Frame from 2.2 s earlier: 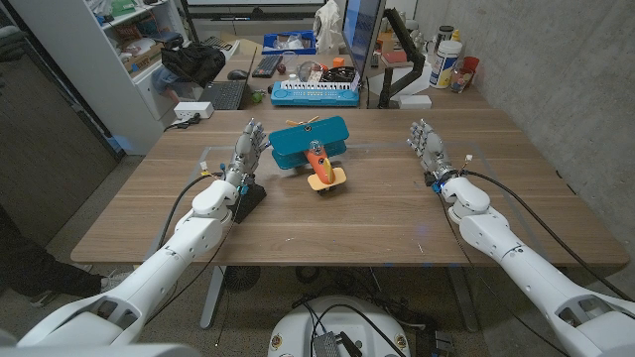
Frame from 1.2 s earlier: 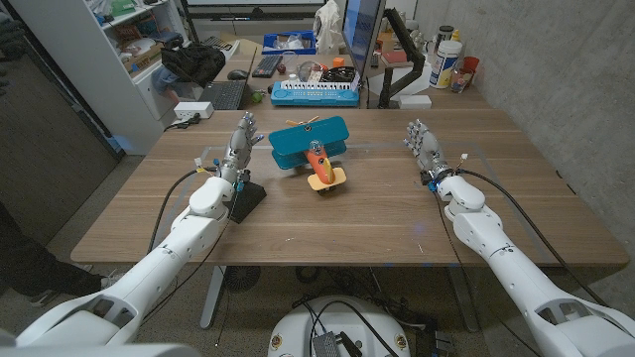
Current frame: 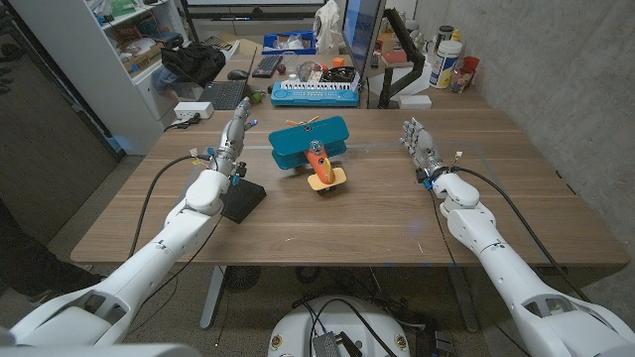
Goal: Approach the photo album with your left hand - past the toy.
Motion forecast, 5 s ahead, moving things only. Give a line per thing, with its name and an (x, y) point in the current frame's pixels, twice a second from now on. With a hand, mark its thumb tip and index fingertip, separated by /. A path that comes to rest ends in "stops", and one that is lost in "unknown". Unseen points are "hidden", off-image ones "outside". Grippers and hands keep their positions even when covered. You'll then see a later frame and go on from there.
left robot hand: (257, 121)/(246, 98) (256, 116)/(247, 91) (257, 111)/(249, 85) (257, 105)/(250, 80) (257, 100)/(251, 74) (257, 94)/(252, 69) (257, 88)/(251, 66) (257, 82)/(250, 62) (257, 83)/(249, 62) (256, 85)/(248, 64) (257, 90)/(248, 68)

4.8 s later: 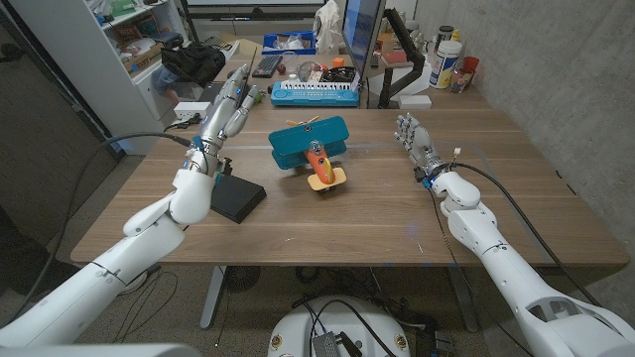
left robot hand: (256, 86)/(247, 64) (258, 94)/(248, 74) (258, 101)/(248, 81) (254, 105)/(245, 84) (250, 110)/(241, 88) (245, 112)/(236, 93) (242, 115)/(232, 97) (240, 118)/(230, 101) (240, 121)/(231, 104) (241, 126)/(233, 109) (242, 130)/(234, 115)

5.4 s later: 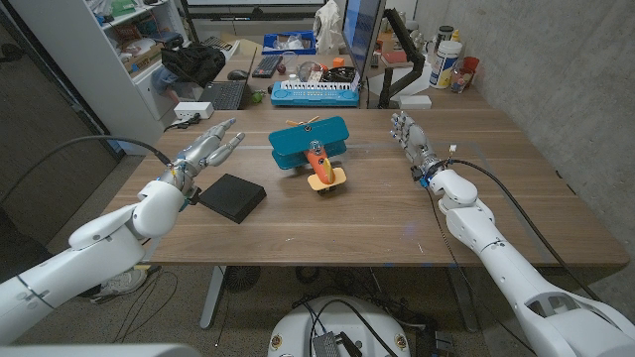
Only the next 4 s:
left robot hand: (243, 134)/(235, 119) (244, 138)/(235, 124) (244, 142)/(235, 129) (244, 146)/(236, 133) (245, 149)/(237, 138) (246, 152)/(238, 142) (247, 155)/(239, 145) (247, 158)/(239, 149) (246, 161)/(238, 153)

